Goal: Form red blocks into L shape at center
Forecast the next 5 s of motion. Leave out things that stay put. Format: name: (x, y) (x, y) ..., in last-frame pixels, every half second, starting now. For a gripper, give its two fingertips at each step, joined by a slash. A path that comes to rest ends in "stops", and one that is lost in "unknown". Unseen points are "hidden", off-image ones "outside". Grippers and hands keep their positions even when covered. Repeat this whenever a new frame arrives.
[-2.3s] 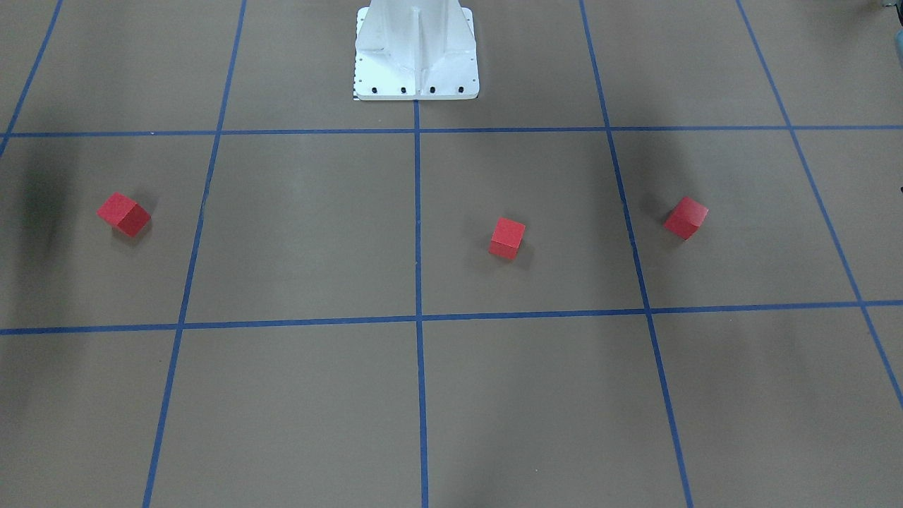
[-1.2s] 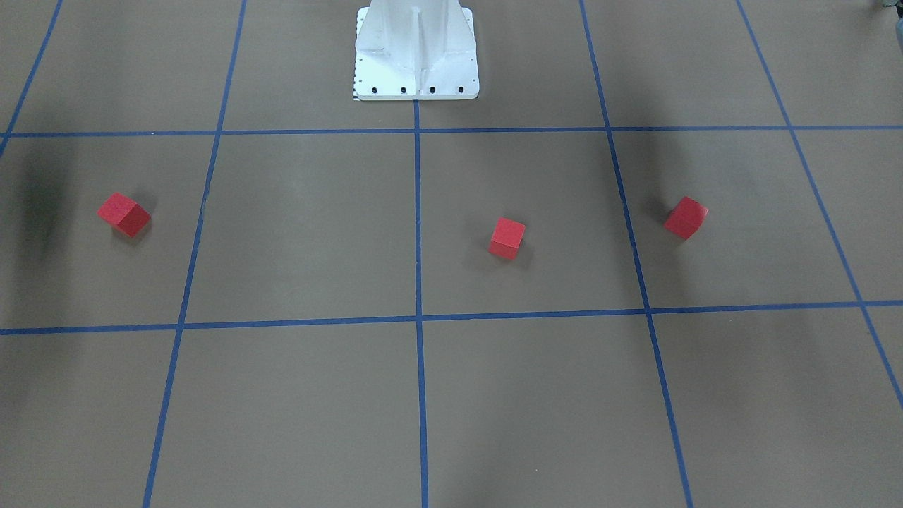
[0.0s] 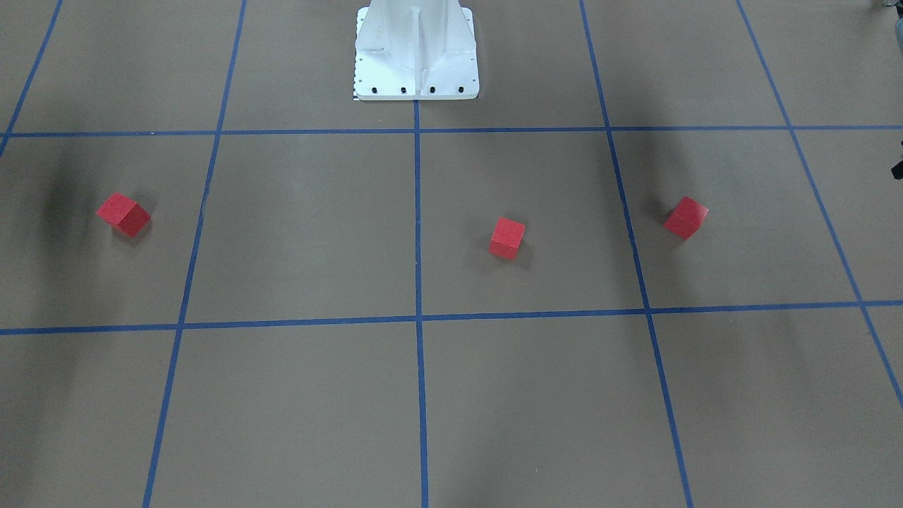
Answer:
red block: (124, 214) (124, 214) (124, 214) (124, 214) (124, 214) (136, 216) (163, 220) (206, 222) (290, 220) (374, 217) (412, 216)
robot's left gripper: outside/(896, 178) outside/(896, 178) outside/(897, 180) outside/(897, 178) outside/(897, 176) outside/(897, 176) outside/(897, 176) outside/(892, 177) outside/(876, 183) outside/(867, 186) outside/(866, 186)
robot's right gripper: outside (40, 251)/outside (100, 235)/(62, 217) (122, 227)/(85, 209) (133, 225)/(95, 206) (144, 226)/(108, 208) (153, 220)/(131, 210) (227, 226)/(203, 219) (336, 213)/(309, 210) (404, 211)/(376, 211) (430, 217)/(402, 216)

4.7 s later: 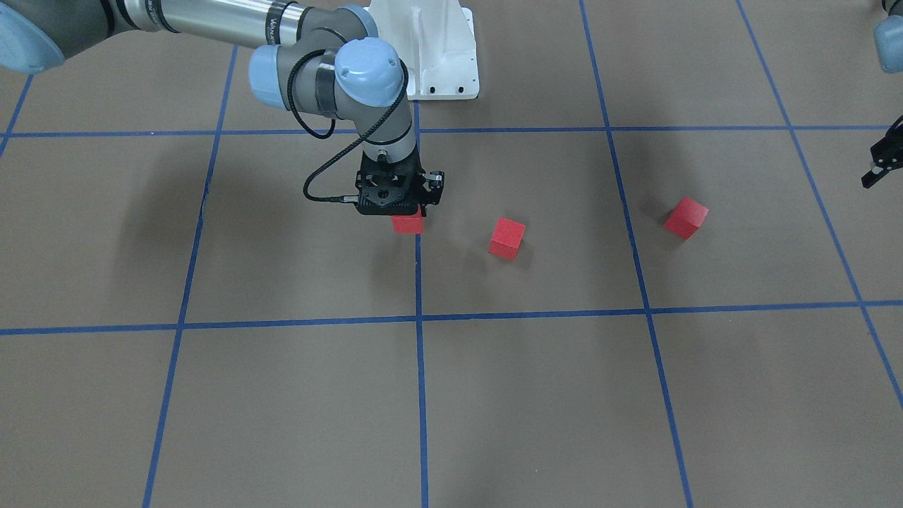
robot's left gripper: outside/(866, 186) outside/(866, 187) outside/(866, 187) outside/(866, 187) outside/(866, 187) outside/(866, 187) (876, 218)/(822, 200) (743, 232)/(691, 209) (594, 229)/(544, 205) (539, 243)/(493, 218) (534, 252)/(490, 229)
robot's right gripper: (421, 214)/(393, 214) (430, 215)/(403, 214) (430, 212)/(403, 210) (430, 208)/(403, 207) (432, 205)/(405, 204) (439, 205)/(397, 204) (417, 199)/(369, 199) (336, 224)/(285, 223) (270, 243)/(216, 243) (229, 251)/(174, 251) (224, 253)/(168, 252)

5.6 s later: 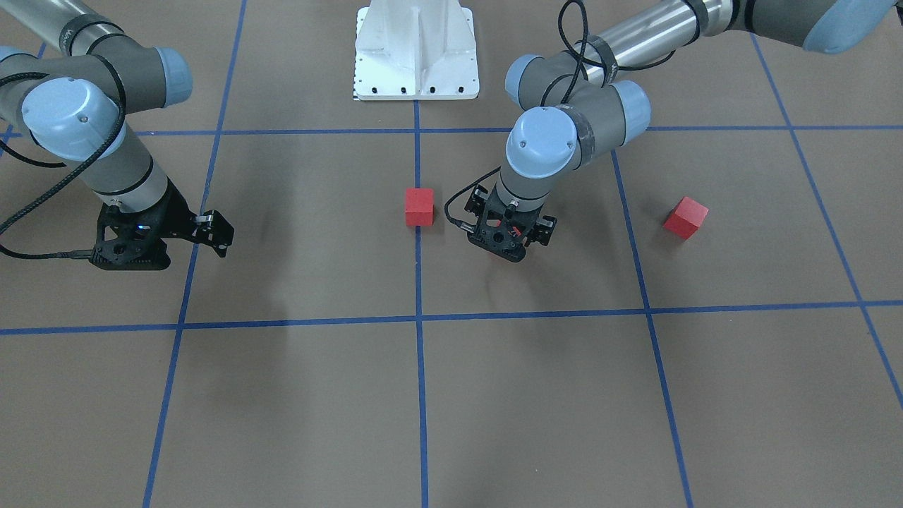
red block: (506, 238) (499, 239) (491, 240) (479, 239) (457, 237) (435, 234) (420, 231) stops
robot's left gripper: (525, 243)/(481, 222) (523, 243)/(485, 226) (514, 243)/(488, 234) (488, 245)/(460, 239) (450, 242)/(422, 239) (441, 233)/(413, 231) (436, 228)/(408, 226) stops

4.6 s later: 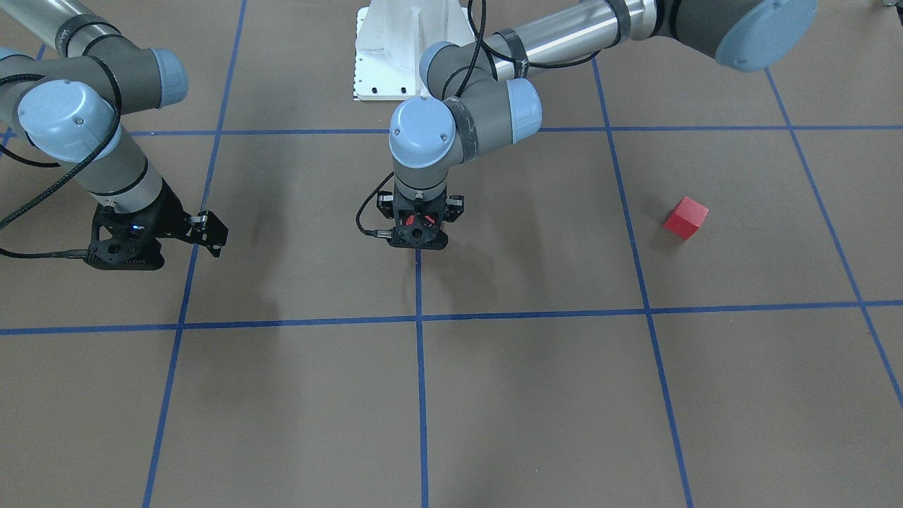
robot's left gripper: (433, 225)/(406, 222) (433, 223)/(404, 221) (440, 220)/(393, 215) (448, 225)/(398, 218) (551, 224)/(503, 210) (677, 230)/(631, 210) (706, 222)/(662, 202) (710, 224)/(665, 204) (709, 229)/(665, 209) (703, 230)/(664, 212) (697, 228)/(669, 215)

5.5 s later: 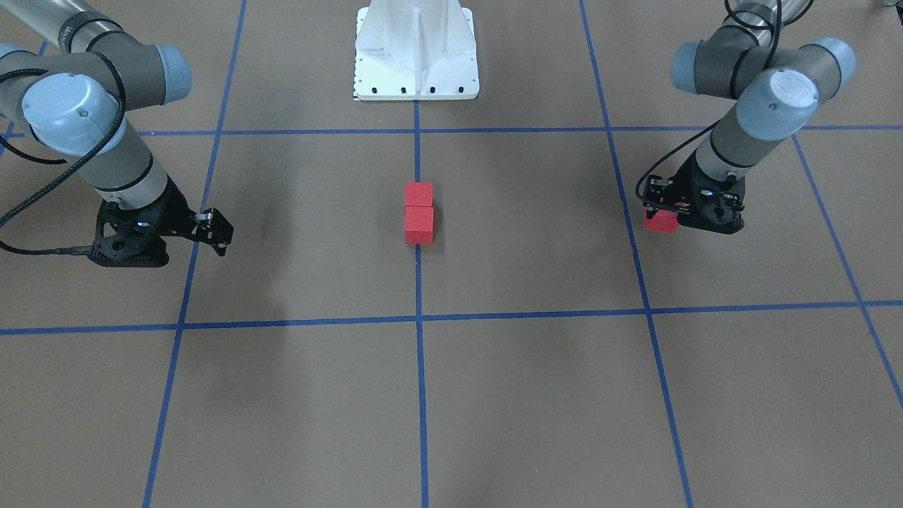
red block: (662, 214) (559, 230) (510, 231) (467, 230) (461, 227) (455, 225) (451, 223) stops
robot's left gripper: (676, 222)/(649, 217) (567, 229)/(542, 239) (505, 228)/(491, 251) (476, 220)/(470, 245) (466, 215)/(462, 240) (459, 210)/(455, 236) stops

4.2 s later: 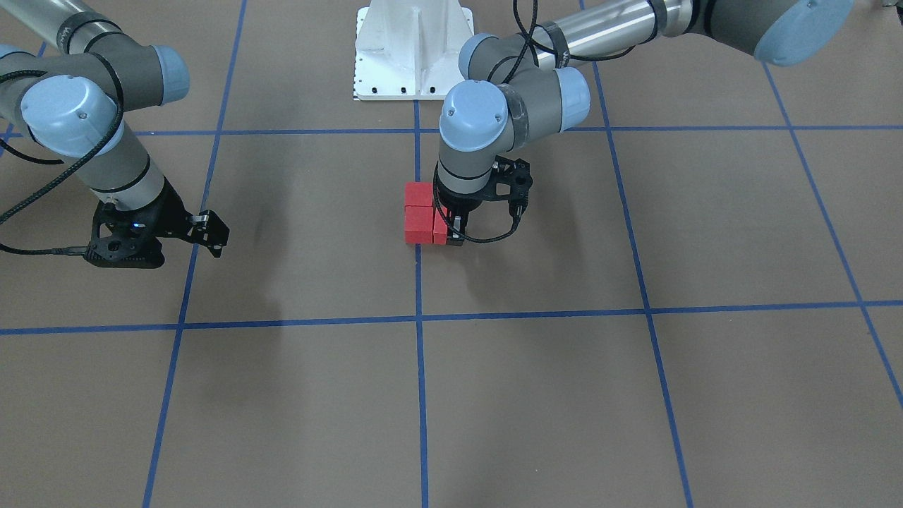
robot's left gripper: (455, 215)/(452, 240) (454, 214)/(451, 240) (454, 214)/(452, 239) (454, 213)/(452, 239) (453, 213)/(451, 238) (452, 211)/(449, 236) (453, 200)/(449, 243) (451, 198)/(446, 241) (480, 185)/(472, 228) (576, 161)/(553, 197) (697, 171)/(658, 195)
robot's right gripper: (217, 253)/(162, 252) (217, 253)/(162, 252) (217, 253)/(162, 252) (218, 253)/(163, 252) (217, 253)/(162, 251) (217, 253)/(162, 252) (217, 253)/(162, 252) (217, 253)/(162, 251) (215, 253)/(160, 251) (204, 255)/(149, 253) (169, 263)/(111, 259)

